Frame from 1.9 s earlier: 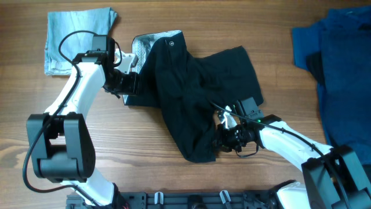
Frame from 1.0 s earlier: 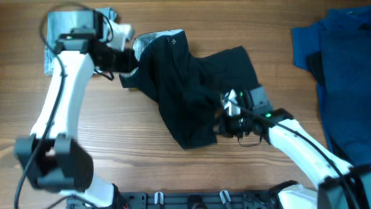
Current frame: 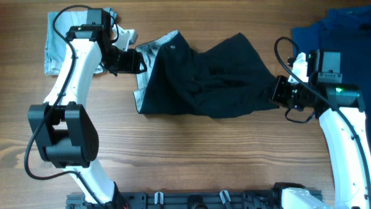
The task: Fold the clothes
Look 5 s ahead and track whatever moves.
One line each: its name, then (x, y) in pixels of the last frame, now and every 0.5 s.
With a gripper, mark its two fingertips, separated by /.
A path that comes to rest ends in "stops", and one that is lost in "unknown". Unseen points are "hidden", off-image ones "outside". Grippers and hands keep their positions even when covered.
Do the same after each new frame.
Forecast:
black shorts: (203, 80) (203, 80) (203, 80) (203, 80) (203, 79) (199, 75) (194, 71) (198, 58) (216, 33) (211, 38) (202, 54)
robot's left gripper: (131, 70)/(145, 71) (145, 84)/(155, 84) (153, 87)/(162, 87) (152, 94)/(161, 94) (160, 92)/(160, 92) (125, 11)/(125, 11) outside (79, 50)/(79, 50) outside outside (137, 52)/(137, 52)
robot's right gripper: (267, 92)/(267, 92) (267, 91)/(267, 91) (267, 91)/(267, 91) (267, 91)/(267, 91) (269, 88)/(269, 88) (303, 59)/(303, 59) (340, 42)/(340, 42) (352, 64)/(352, 64) outside outside (277, 71)/(277, 71)

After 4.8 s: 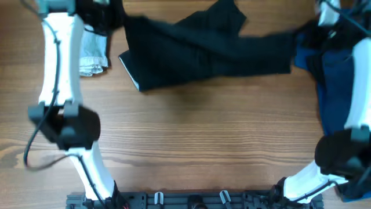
black shorts: (201, 49) (204, 61) (207, 72) (211, 80) (205, 85) (206, 85) (206, 85) (199, 80) stops
robot's left gripper: (132, 28)/(132, 27) (160, 70)/(160, 70) (174, 102)/(174, 102) (162, 127)/(162, 127) (148, 142)/(167, 140) (141, 91)/(141, 91) (138, 78)/(138, 78) (135, 55)/(135, 55) (134, 43)/(138, 43) (148, 84)/(154, 83) (148, 96)/(152, 95)
robot's right gripper: (286, 45)/(286, 45) (278, 89)/(278, 89) (281, 99)/(281, 99) (278, 118)/(278, 118) (274, 104)/(300, 114) (272, 90)/(272, 90) (263, 90)/(263, 90) (263, 86)/(263, 86) (264, 72)/(266, 72) (265, 85)/(267, 85) (264, 78)/(267, 79)

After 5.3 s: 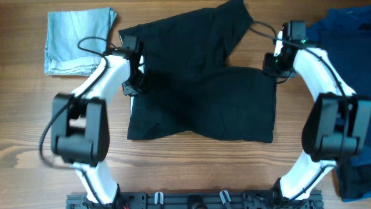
robot's left gripper: (145, 92)/(148, 91) (142, 93)/(148, 91) (142, 91)/(148, 89) (139, 81)/(155, 77) (134, 80)/(161, 74) stops
robot's right gripper: (269, 69)/(272, 70) (258, 115)/(258, 115) (254, 131)/(254, 131) (260, 61)/(260, 61) (206, 27)/(224, 28) (212, 14)/(229, 18) (211, 24)/(226, 27) (217, 28)/(220, 28) (222, 23)/(226, 23) (216, 16)/(232, 20) (210, 26)/(225, 30)

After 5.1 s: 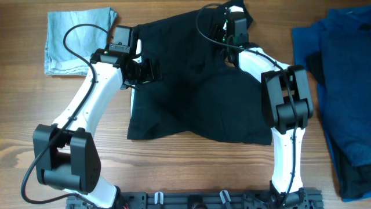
black shorts: (198, 78) (198, 78) (198, 78) (198, 78) (199, 77) (200, 76) (200, 76) (204, 77) (208, 77) stops
robot's right gripper: (210, 26)/(224, 29) (216, 29)/(218, 30) (219, 33)/(219, 33) (228, 35)/(228, 35) (247, 56)/(247, 56) (262, 42)/(271, 45) (254, 39)/(254, 39) (266, 62)/(266, 62) (273, 43)/(280, 44) (278, 82)/(279, 82) (275, 79)/(276, 79)

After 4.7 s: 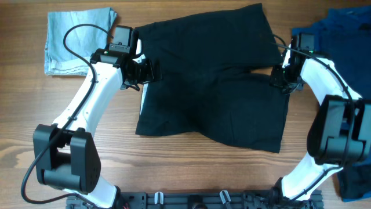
robot's left gripper: (135, 80)/(161, 74) (135, 80)/(161, 74) (135, 80)/(161, 74) (135, 80)/(161, 74) (135, 80)/(161, 74) (135, 80)/(161, 74) (134, 81)/(160, 75) (136, 73)/(162, 67) (143, 73)/(162, 68) (150, 72)/(166, 69) (155, 72)/(163, 71)
robot's right gripper: (278, 83)/(278, 83) (276, 69)/(276, 69) (285, 72)/(286, 72) (275, 91)/(276, 91) (274, 77)/(274, 77) (273, 54)/(273, 54) (270, 51)/(277, 53) (303, 27)/(337, 33) stops

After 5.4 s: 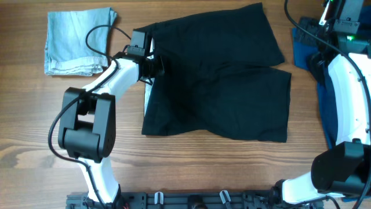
robot's left gripper: (159, 69)/(159, 69) (146, 71)/(146, 71) (133, 72)/(141, 70) (142, 93)/(151, 90) (135, 104)/(143, 101) (145, 108)/(153, 107) (145, 136)/(152, 134) (147, 123)/(154, 121) (137, 111)/(145, 109) (136, 110)/(148, 106) (131, 111)/(149, 105)
robot's right gripper: (304, 27)/(338, 33) (304, 27)/(338, 33) (304, 27)/(338, 33) (304, 27)/(338, 33) (304, 27)/(338, 33) (304, 27)/(338, 34) (304, 28)/(338, 34) (304, 28)/(338, 34) (270, 40)/(297, 45) (266, 110)/(288, 120) (261, 130)/(278, 141)

